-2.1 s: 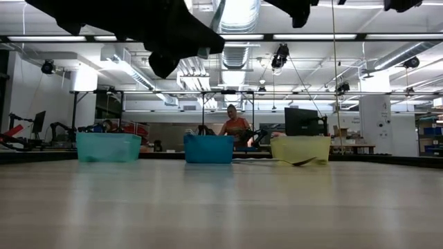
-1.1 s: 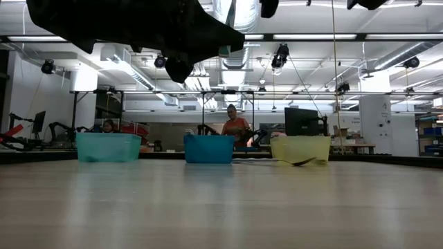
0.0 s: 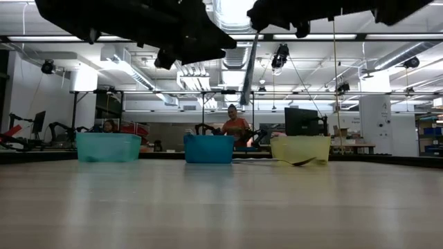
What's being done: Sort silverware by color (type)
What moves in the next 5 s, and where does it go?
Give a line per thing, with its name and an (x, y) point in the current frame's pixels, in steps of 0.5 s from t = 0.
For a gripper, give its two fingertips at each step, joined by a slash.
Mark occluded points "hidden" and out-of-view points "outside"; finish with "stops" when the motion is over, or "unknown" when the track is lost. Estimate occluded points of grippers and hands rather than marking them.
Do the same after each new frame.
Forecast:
metal spoon with teal handle: (252, 55) (258, 55) (254, 57) (252, 57) (251, 58) (240, 61) (218, 71) (197, 93) (195, 108) (200, 116) (200, 119)
robot's left gripper: (224, 52)/(233, 44) (246, 40)/(260, 34) (253, 49)/(266, 48) (259, 47)/(261, 47) (257, 48)/(258, 48) (248, 54)/(249, 54) (227, 67)/(228, 67) (204, 100)/(204, 100) (201, 114)/(201, 114) (205, 123)/(205, 123) (203, 125)/(203, 125)
robot's right gripper: (247, 17)/(247, 17) (259, 19)/(259, 19) (259, 17)/(259, 17) (259, 15)/(259, 16) (258, 16)/(260, 19) (272, 23)/(281, 26) (285, 27)/(294, 30) (289, 31)/(297, 32) (290, 32)/(297, 33) stops

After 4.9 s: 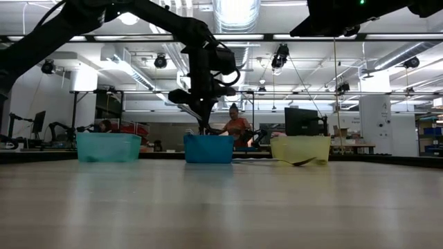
metal spoon with teal handle: (200, 118) (202, 120) (203, 120) (204, 120) (205, 121) (204, 129) (205, 141) stops
robot's left gripper: (202, 125)/(203, 125) (206, 125)/(207, 125) (203, 132)/(205, 132) (210, 131)/(212, 131) (209, 131)/(211, 131) (206, 137)/(208, 137) (205, 135)/(211, 135) (235, 103)/(240, 102) (220, 64)/(223, 62) (222, 26)/(225, 19) (229, 11)/(232, 4)
robot's right gripper: (291, 35)/(297, 36) (291, 35)/(297, 36) (291, 35)/(297, 36) (291, 35)/(297, 36) (291, 35)/(297, 36) (291, 36)/(297, 36) (291, 37)/(297, 37) (290, 35)/(297, 37) (292, 48)/(298, 52) (285, 69)/(293, 76) (298, 127)/(308, 132)

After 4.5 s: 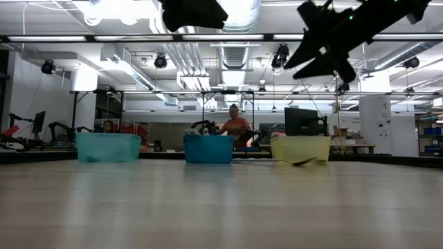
metal spoon with teal handle: (275, 161) (275, 161) (275, 161) (275, 161) (275, 161) (274, 160) (273, 157) (270, 155) (266, 154) (262, 156) (260, 156)
robot's left gripper: (222, 26)/(225, 19) (229, 11)/(232, 4) (228, 15)/(230, 10) (223, 29)/(225, 24) (224, 28)/(226, 23) (224, 27)/(226, 22) (225, 24)/(228, 18) (218, 35)/(220, 28) (226, 70)/(229, 66) (249, 96)/(252, 94) (251, 96)/(255, 94)
robot's right gripper: (285, 69)/(293, 76) (298, 127)/(308, 132) (312, 145)/(323, 147) (307, 159)/(319, 160) (304, 158)/(315, 160) (304, 163)/(311, 164) (306, 162)/(308, 163) (322, 157)/(322, 157) (325, 152)/(325, 152) (321, 150)/(321, 150) (318, 149)/(318, 149)

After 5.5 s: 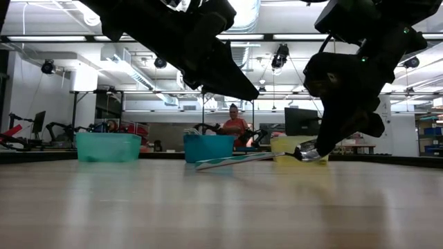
metal spoon with teal handle: (262, 156) (266, 166) (266, 167) (266, 167) (266, 167) (266, 167) (266, 167) (266, 167) (266, 167) (257, 163) (239, 136)
robot's left gripper: (251, 96)/(255, 94) (252, 94)/(255, 92) (230, 91)/(232, 86) (241, 77)/(244, 71) (254, 57)/(258, 48) (254, 58)/(258, 50) (271, 92)/(276, 93) (270, 147)/(272, 154) (260, 168)/(259, 176) (257, 178)/(257, 178) (249, 140)/(249, 140)
robot's right gripper: (319, 150)/(319, 150) (317, 148)/(321, 152) (302, 104)/(304, 109) (313, 76)/(312, 79) (336, 65)/(333, 69) (298, 11)/(298, 14) (304, 10)/(304, 14) (317, 4)/(316, 10) (318, 10)/(317, 15) (318, 12)/(317, 17) (315, 13)/(315, 17)

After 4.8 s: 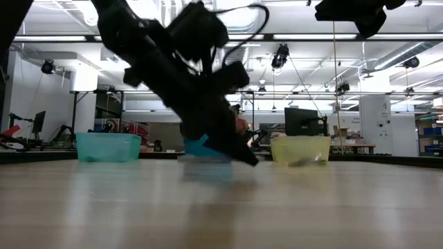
metal spoon with teal handle: (251, 160) (213, 107) (198, 98) (197, 111) (197, 127) (198, 128) (198, 131) (199, 135) (200, 136) (201, 138) (201, 141)
robot's left gripper: (255, 162)/(255, 162) (223, 109)/(224, 109) (204, 101)/(205, 101) (203, 111)/(204, 111) (200, 128)/(201, 128) (202, 130)/(203, 131) (202, 133)/(203, 133) (201, 139)/(202, 139) (202, 138)/(204, 139) (204, 138)/(206, 138) (203, 137)/(208, 138)
robot's right gripper: (318, 12)/(317, 17) (307, 24)/(307, 26) (310, 49)/(311, 50) (325, 70)/(327, 70) stops

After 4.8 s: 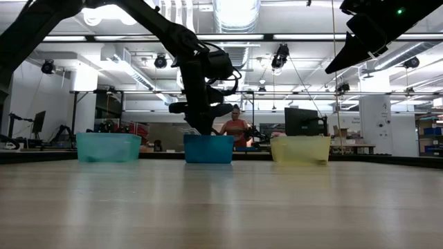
robot's left gripper: (204, 138)/(207, 138) (201, 118)/(206, 119) (184, 71)/(184, 70) (148, 53)/(146, 50) (129, 59)/(128, 57) (122, 64)/(120, 61) (118, 69)/(116, 66) (113, 76)/(111, 73) (108, 68)/(104, 64) (111, 77)/(108, 73) (111, 79)/(108, 75)
robot's right gripper: (327, 72)/(328, 72) (328, 74)/(329, 74) (312, 59)/(313, 60) (292, 30)/(291, 32) (299, 43)/(298, 44) (309, 53)/(309, 53) (325, 64)/(325, 64) (338, 63)/(338, 63) (340, 74)/(340, 74) (339, 86)/(339, 86) (339, 86)/(339, 86)

